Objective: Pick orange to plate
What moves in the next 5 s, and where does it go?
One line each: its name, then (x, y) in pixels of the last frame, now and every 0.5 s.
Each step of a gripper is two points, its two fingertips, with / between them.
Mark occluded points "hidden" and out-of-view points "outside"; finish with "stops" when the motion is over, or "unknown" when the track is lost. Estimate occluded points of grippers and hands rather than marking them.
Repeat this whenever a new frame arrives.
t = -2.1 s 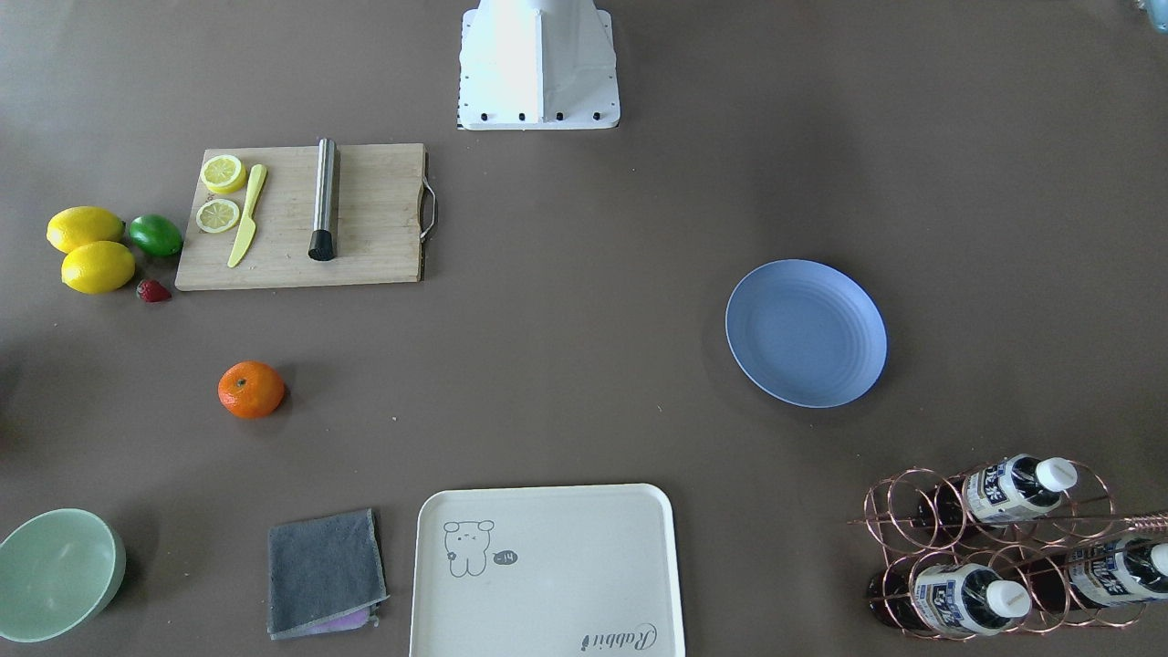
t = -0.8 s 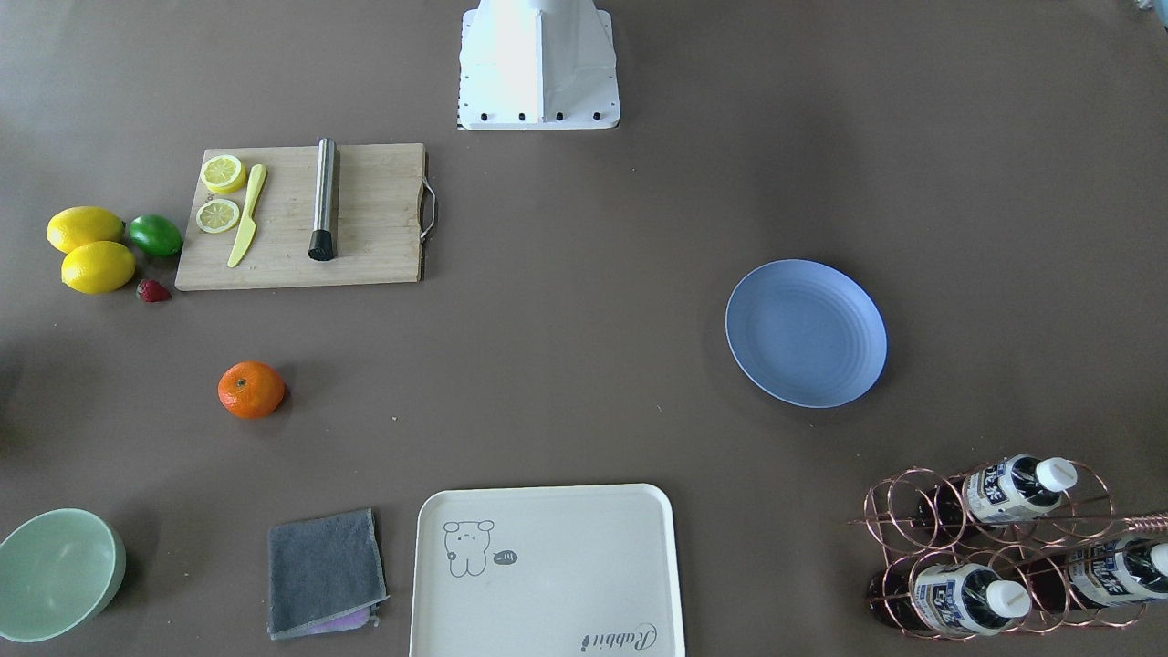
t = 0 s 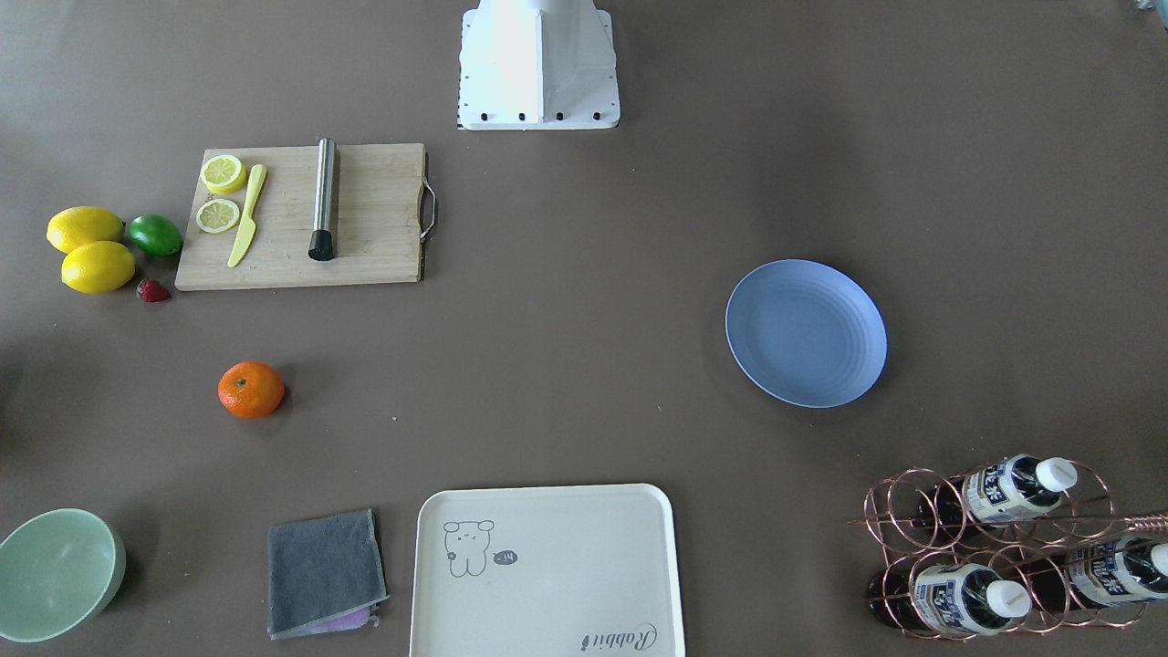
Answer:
robot's left gripper: outside outside/(1166, 189) outside outside outside outside/(1113, 223) (1040, 264)/(984, 256) (925, 299)/(873, 295) (898, 327)/(848, 321) (879, 330)/(848, 327) (860, 325)/(856, 324)

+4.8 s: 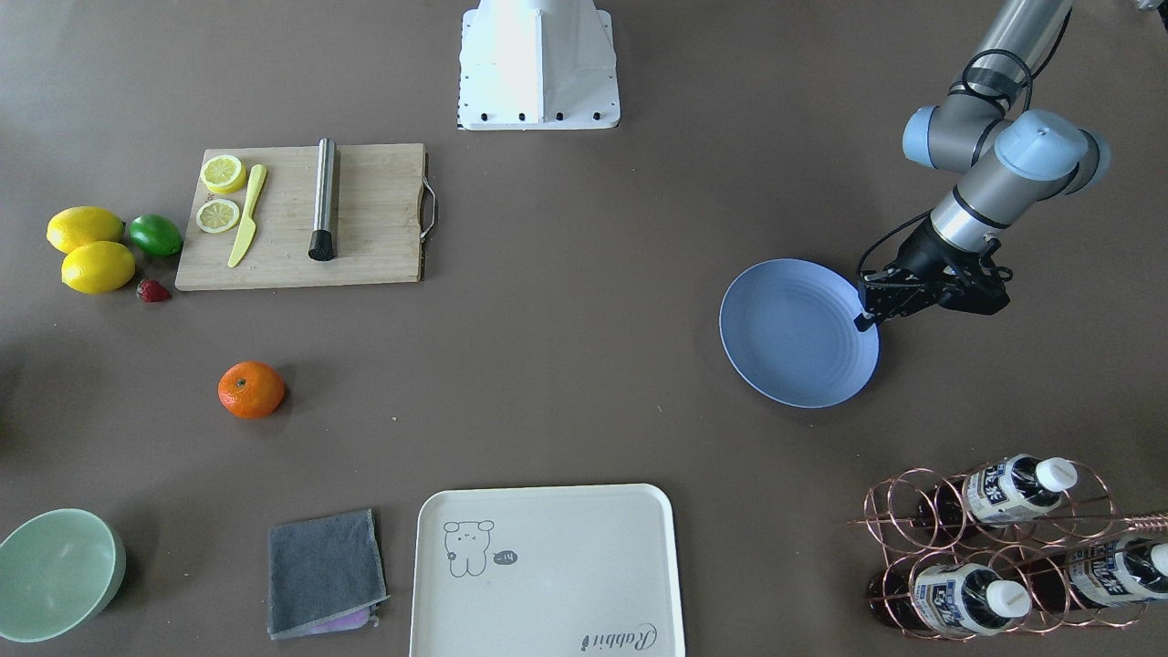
blue plate: (799, 332) (768, 318) (705, 302) (623, 285) (553, 275) (549, 280) (545, 285) stops
orange: (252, 391) (252, 391) (252, 391) (252, 391) (252, 391) (252, 391) (252, 391) (252, 391) (252, 390) (251, 387) (275, 368)
robot's left gripper: (862, 330)/(855, 329) (861, 313)/(858, 312) (820, 290)/(817, 289) (681, 283)/(678, 283) (613, 259)/(610, 259) (597, 252)/(595, 252) (609, 267)/(607, 267) (627, 277)/(608, 277) (649, 275)/(595, 273) (650, 275)/(596, 273) (664, 284)/(608, 281)
robot's right gripper: outside outside outside (47, 301)/outside (164, 328)/(91, 327) (211, 341)/(140, 338) (230, 347)/(159, 345) (257, 370)/(187, 368) (282, 397)/(213, 396) (290, 407)/(228, 406) (304, 388)/(249, 384)

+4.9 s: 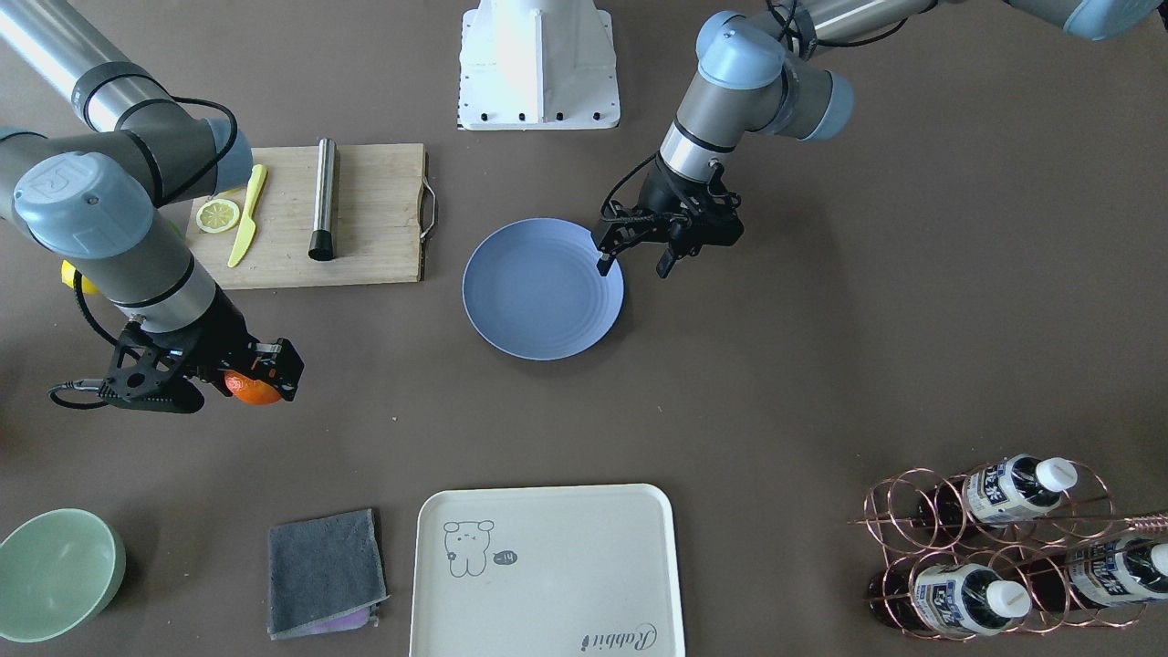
orange: (257, 376) (368, 325) (478, 274) (521, 267) (540, 274) stops
robot's left gripper: (656, 279)/(601, 277) (765, 320)/(702, 309) (918, 308)/(846, 291) (993, 290)/(920, 279) (1010, 284)/(937, 276) (1012, 285)/(940, 278) (1049, 264)/(978, 259) (1166, 228)/(1088, 219) outside/(1123, 196) outside/(1145, 193) outside/(1150, 178)
robot's right gripper: (291, 395)/(238, 391) (407, 349)/(354, 340) (513, 291)/(464, 286) (562, 285)/(516, 284) (567, 292)/(517, 293) (574, 297)/(512, 298) (548, 270)/(477, 267) (299, 294)/(212, 294) outside outside outside

